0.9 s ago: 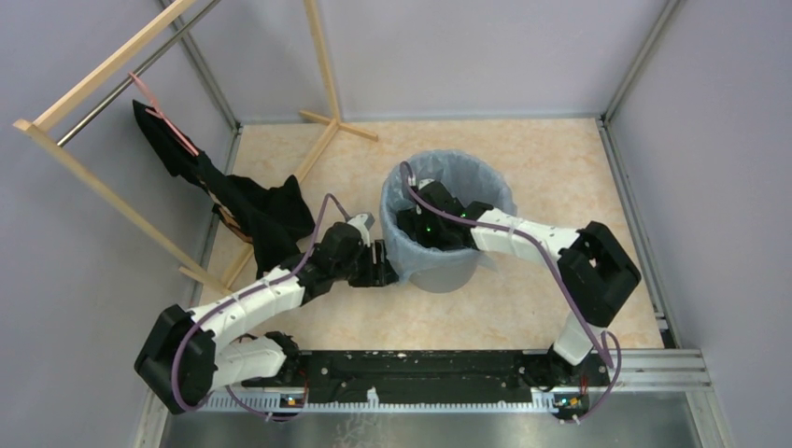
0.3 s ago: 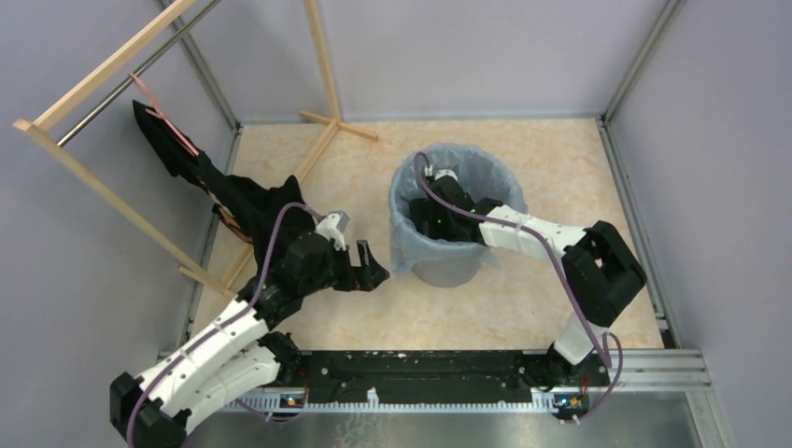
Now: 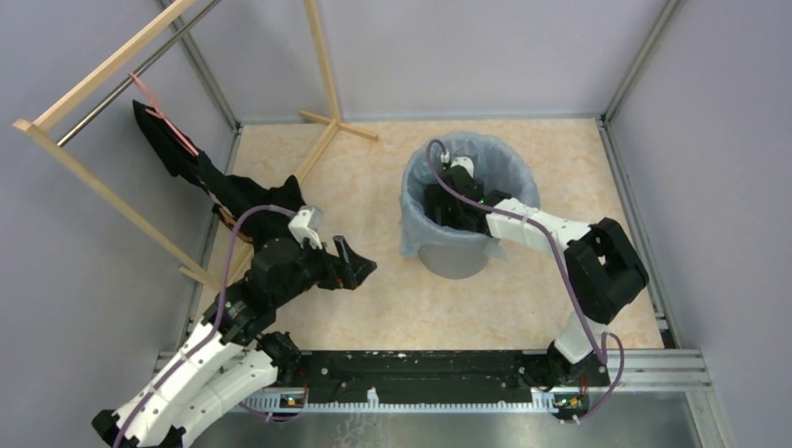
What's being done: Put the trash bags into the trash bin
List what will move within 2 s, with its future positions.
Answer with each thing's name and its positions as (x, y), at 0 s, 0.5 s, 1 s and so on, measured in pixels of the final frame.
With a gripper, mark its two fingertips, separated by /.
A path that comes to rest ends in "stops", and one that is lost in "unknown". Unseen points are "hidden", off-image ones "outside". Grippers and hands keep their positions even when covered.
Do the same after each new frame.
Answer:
grey trash bin with blue bag liner: (468, 203) (469, 163) (470, 136) stops
robot's left gripper: (346, 261)/(375, 264) (349, 248)/(375, 258) (346, 235)/(373, 252) (343, 218)/(371, 237) (319, 196)/(351, 219)
robot's right gripper: (432, 217)/(464, 214) (442, 145)/(474, 145) (450, 135)/(485, 133) (486, 138)/(525, 133) (554, 215)/(594, 201)

